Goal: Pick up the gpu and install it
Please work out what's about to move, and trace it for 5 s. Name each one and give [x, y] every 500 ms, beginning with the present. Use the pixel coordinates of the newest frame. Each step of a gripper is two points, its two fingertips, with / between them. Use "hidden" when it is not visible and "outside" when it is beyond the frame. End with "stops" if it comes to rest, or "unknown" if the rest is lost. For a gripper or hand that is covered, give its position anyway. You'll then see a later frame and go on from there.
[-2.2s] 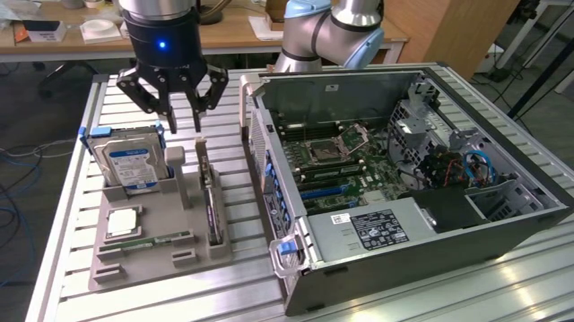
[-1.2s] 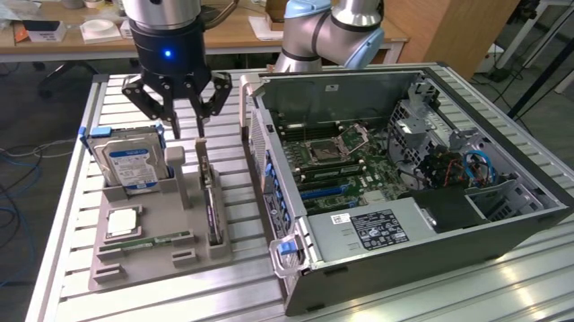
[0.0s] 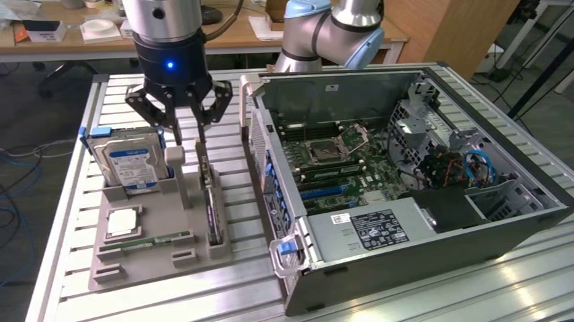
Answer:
gripper: [200, 138]/[179, 139] [201, 139]/[180, 141] [201, 140]/[180, 141] [201, 140]/[180, 141] [201, 141]/[180, 142] [203, 144]/[183, 145] [207, 146]/[186, 148] [207, 150]/[187, 151] [208, 154]/[187, 156] [209, 159]/[188, 161] [209, 164]/[189, 166]

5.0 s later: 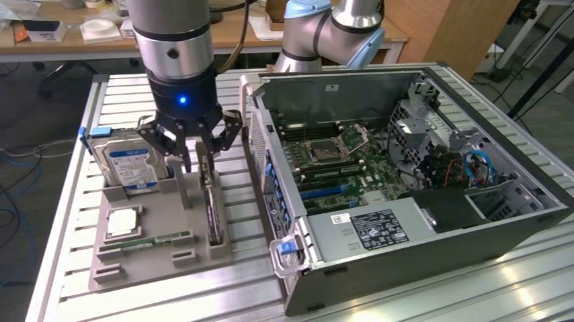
gripper: [209, 164]/[189, 166] [209, 164]/[189, 166] [209, 164]/[189, 166] [209, 165]/[189, 167] [210, 169]/[190, 171] [213, 174]/[192, 176] [214, 178]/[194, 180] stops

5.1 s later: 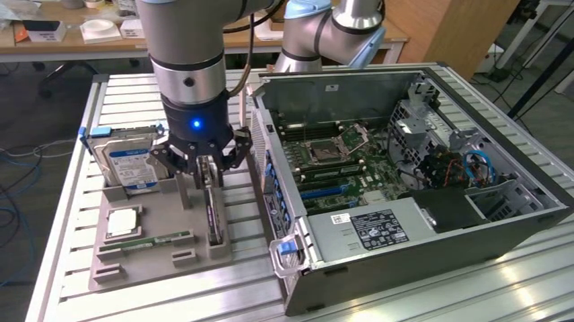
gripper: [218, 180]/[198, 182] [219, 185]/[199, 187] [212, 190]/[192, 192] [215, 192]/[196, 194] [217, 194]/[197, 196] [217, 198]/[198, 200] [217, 200]/[198, 202] [217, 200]/[199, 202] [214, 201]/[204, 202] stops

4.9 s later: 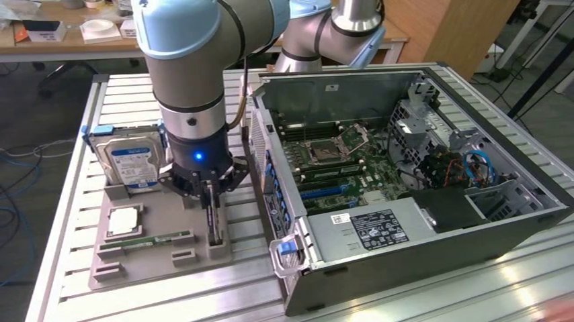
graphics card: [210, 197] [210, 197] [210, 196] [209, 193] [208, 190] [208, 188] [207, 185] [206, 176] [205, 166] [204, 156] [202, 147]
gripper: [214, 201]/[204, 202] [214, 201]/[204, 202] [214, 201]/[204, 202] [214, 201]/[204, 202] [214, 200]/[204, 201] [213, 193]/[203, 194] [212, 184]/[202, 185] [211, 176]/[200, 176] [210, 166]/[199, 167] [209, 156]/[197, 156] [208, 145]/[195, 145]

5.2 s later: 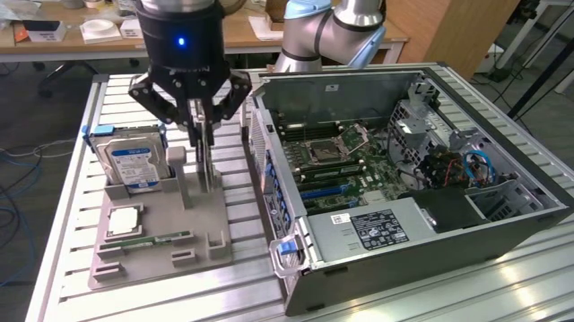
graphics card: [202, 143] [200, 131] [198, 119] [196, 107] [195, 102] [195, 102] [201, 102] [208, 101] [215, 101] [222, 100] [236, 100]
gripper: [207, 140]/[194, 140] [206, 127]/[193, 128] [204, 114]/[190, 114] [202, 100]/[188, 101] [201, 97]/[186, 97] [201, 97]/[186, 97] [201, 97]/[186, 97] [201, 97]/[186, 97] [203, 97]/[188, 97] [222, 96]/[208, 96] [240, 95]/[226, 96]

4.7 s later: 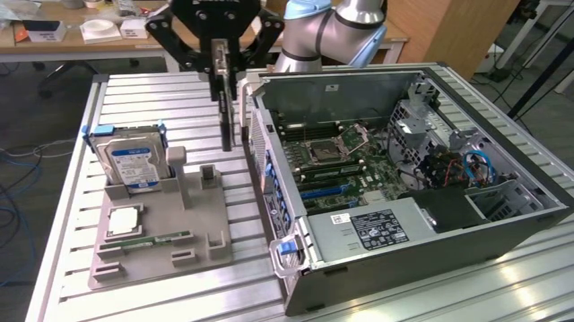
graphics card: [224, 100] [244, 99] [261, 99] [267, 98] [267, 98] [269, 98] [271, 98] [273, 98] [274, 98] [277, 98] [281, 98]
gripper: [229, 95]/[215, 96] [246, 95]/[232, 95] [263, 94]/[250, 94] [269, 94]/[256, 94] [269, 94]/[256, 94] [269, 94]/[256, 94] [270, 93]/[257, 94] [271, 93]/[259, 93] [274, 92]/[261, 93] [275, 92]/[263, 93] [279, 92]/[267, 93]

